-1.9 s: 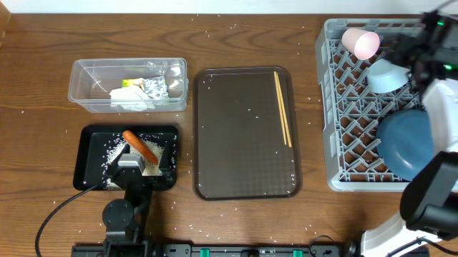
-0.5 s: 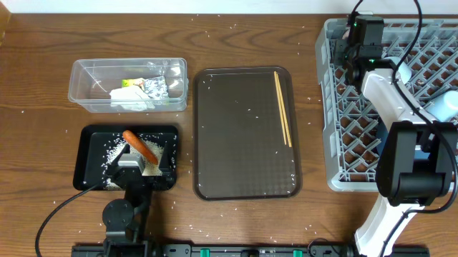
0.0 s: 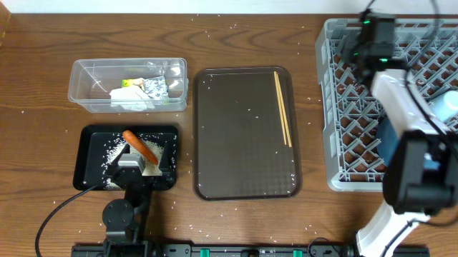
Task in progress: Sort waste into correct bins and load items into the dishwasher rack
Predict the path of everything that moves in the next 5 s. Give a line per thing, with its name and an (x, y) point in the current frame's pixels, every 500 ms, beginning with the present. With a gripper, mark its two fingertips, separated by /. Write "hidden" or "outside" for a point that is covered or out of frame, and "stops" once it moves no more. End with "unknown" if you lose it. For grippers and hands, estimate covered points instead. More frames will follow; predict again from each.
pink cup: hidden (440, 30) (424, 47) (418, 53) (419, 52) (420, 52) (431, 54) (427, 72) (426, 76) stops
robot's right gripper: (362, 38)/(362, 38) (434, 34)/(434, 34) (416, 50)/(416, 50) (413, 51)/(413, 51) (413, 51)/(413, 51) (413, 58)/(413, 58) (424, 64)/(425, 65) (454, 55)/outside (441, 39)/outside (297, 52)/(328, 51) (248, 87)/(281, 80)

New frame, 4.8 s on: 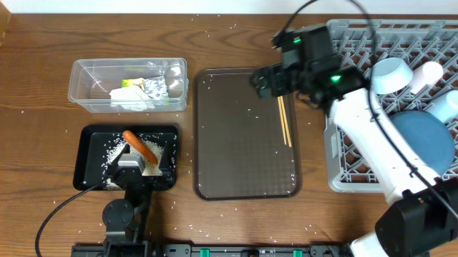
wooden chopstick: (280, 108) (280, 108) (280, 108) (280, 108) (273, 108) (260, 107) (282, 86) (319, 67) (347, 60) hidden hidden
robot's right gripper: (249, 81)/(282, 71) (244, 104)/(275, 101) (248, 110)/(278, 109) (250, 113)/(281, 111) (256, 114)/(275, 113) (257, 117)/(258, 117) (264, 116)/(264, 116) (333, 70)/(333, 70) (349, 72)/(350, 72) (330, 81)/(348, 82) (278, 85)/(303, 83)

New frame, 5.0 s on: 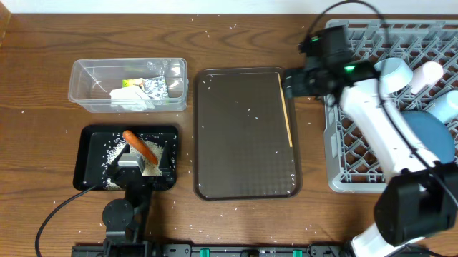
wooden chopstick: (285, 110) (285, 110) (285, 110) (280, 108) (272, 106) (349, 63) hidden hidden hidden hidden hidden
robot's right gripper: (278, 85)/(303, 83) (266, 104)/(290, 100) (262, 104)/(285, 100) (272, 108)/(273, 108) (267, 105)/(267, 105) (350, 57)/(350, 57) (342, 67)/(350, 67) (331, 81)/(360, 87) (338, 122)/(367, 133) (347, 160)/(381, 176) (348, 167)/(382, 182)

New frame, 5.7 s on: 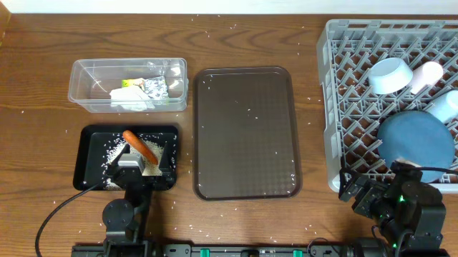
robot's right gripper: (344, 169)/(378, 183) (347, 177)/(382, 189) (346, 166)/(381, 173) (336, 147)/(370, 147) (332, 146)/(370, 144) (334, 145)/(375, 140) stops

